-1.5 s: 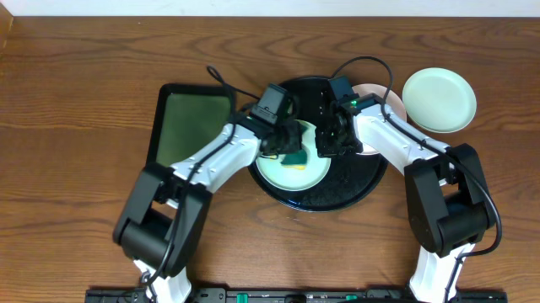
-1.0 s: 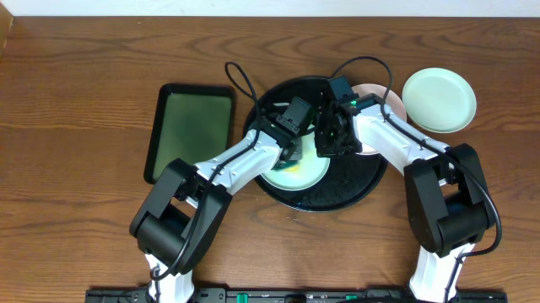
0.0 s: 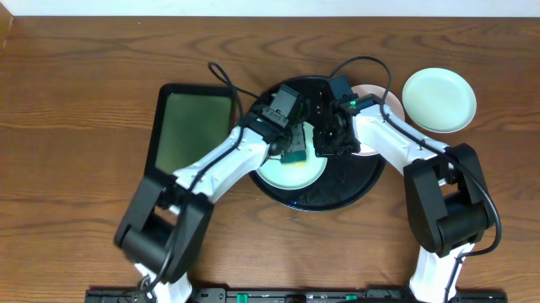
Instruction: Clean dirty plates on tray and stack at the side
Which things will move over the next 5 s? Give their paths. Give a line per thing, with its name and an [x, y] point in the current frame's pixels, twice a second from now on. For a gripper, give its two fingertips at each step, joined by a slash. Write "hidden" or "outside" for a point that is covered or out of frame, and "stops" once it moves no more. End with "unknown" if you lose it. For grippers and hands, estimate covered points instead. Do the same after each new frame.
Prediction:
green and yellow sponge: [294, 146] [272, 138] [249, 130] [217, 130] [180, 137] [173, 139] stops
mint green plate: [290, 155] [292, 148] [294, 142] [293, 123] [290, 98] [305, 106] [402, 78] [443, 92] [439, 98] stops
robot's left gripper: [288, 137]/[291, 136] [273, 147]/[275, 146] [245, 124]/[247, 123] [186, 122]/[189, 121] [161, 127]/[163, 126] stops
robot's right gripper: [325, 152]/[325, 152] [325, 152]/[325, 152] [324, 146]/[324, 146] [334, 101]/[334, 101] [305, 73]/[305, 73] [321, 84]/[321, 84] [435, 74]/[435, 74] [488, 100]/[489, 102] [454, 105]/[471, 122] [403, 97]/[428, 105] [387, 105]/[411, 103]

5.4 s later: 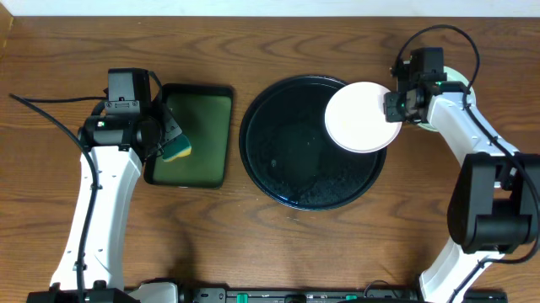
green and yellow sponge: [173, 141] [173, 141] [175, 139] [190, 131] [192, 135] [194, 139] [196, 143] [198, 131] [243, 129] [277, 131] [287, 128]
pale pink plate: [364, 117] [352, 121] [305, 136] [308, 142] [308, 142] [307, 142] [307, 142] [304, 141] stops
robot's left gripper: [161, 130]/[163, 129] [161, 130]/[163, 129] [163, 128]/[165, 126] [180, 124]/[182, 123] [186, 135]/[188, 133] [182, 120]/[184, 119] [187, 137]/[188, 136] [178, 114]/[180, 112] [244, 120]/[246, 120] [306, 132]/[308, 132] [284, 139]/[286, 138]
robot's right gripper: [389, 108]/[400, 107] [386, 115]/[386, 115] [338, 124]/[338, 124] [342, 137]/[342, 137] [341, 138]/[341, 138] [341, 137]/[341, 137] [340, 137]/[340, 137] [335, 138]/[338, 138] [335, 137]/[335, 137] stops

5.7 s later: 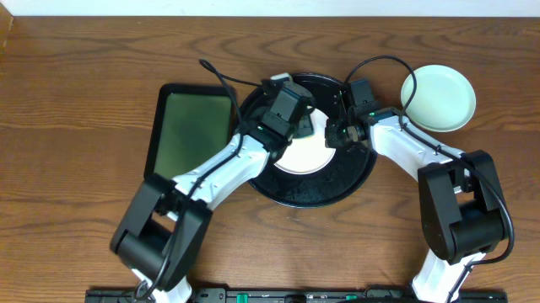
green and yellow sponge: [300, 124] [280, 120] [260, 117] [201, 126] [170, 130] [170, 133] [176, 137] stops
pale pink plate: [300, 140] [299, 139] [298, 139] [303, 120] [309, 89] [314, 86] [318, 90] [322, 94] [318, 96] [329, 94] [412, 81]
robot's left gripper: [293, 111]/[295, 110] [291, 129]/[292, 128] [240, 108]/[242, 107] [185, 114]/[187, 113] [145, 124]/[147, 123] [156, 126]/[158, 125] [169, 126]/[171, 125] [172, 136]/[181, 131] [146, 115]/[174, 99] [140, 112]/[170, 94] [140, 112]/[171, 94]
robot's right gripper: [332, 138]/[332, 138] [332, 137]/[332, 137] [331, 137]/[331, 137] [338, 107]/[338, 107] [322, 67]/[322, 67] [323, 62]/[323, 62] [348, 72]/[348, 72] [348, 74]/[348, 74] [351, 66]/[351, 66] [357, 70]/[357, 70] [460, 81]/[460, 81]

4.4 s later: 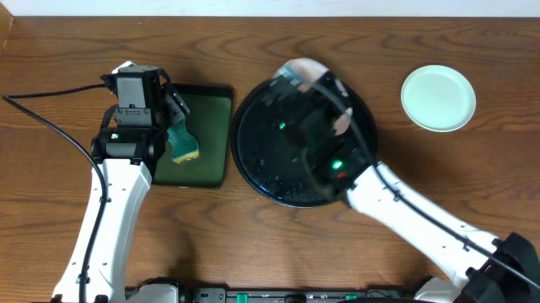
pale pink plate: [312, 96] [395, 84] [442, 90] [441, 97] stops
robot's right gripper: [333, 73]/[333, 73] [441, 78]/[441, 78] [481, 96]/[482, 97] [470, 97]/[494, 114] [386, 144]/[423, 158] [372, 164]/[408, 176] [369, 165]/[405, 166] [381, 174]/[422, 167] [396, 172]/[439, 172] [399, 172]/[444, 172] [399, 172]/[444, 172]

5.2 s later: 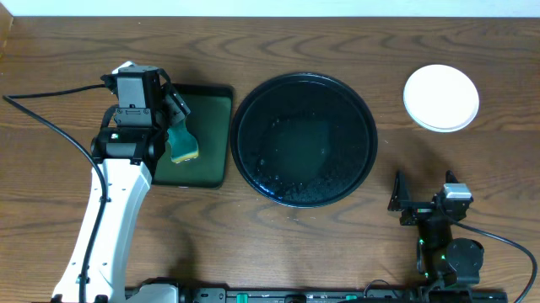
robot's left gripper: [140, 113]/[171, 94] [140, 113]/[171, 94] [140, 113]/[171, 94] [139, 121]/[172, 105] [144, 155]/[179, 146] [149, 170]/[186, 170] [153, 175]/[190, 177] [152, 171]/[189, 172] stops

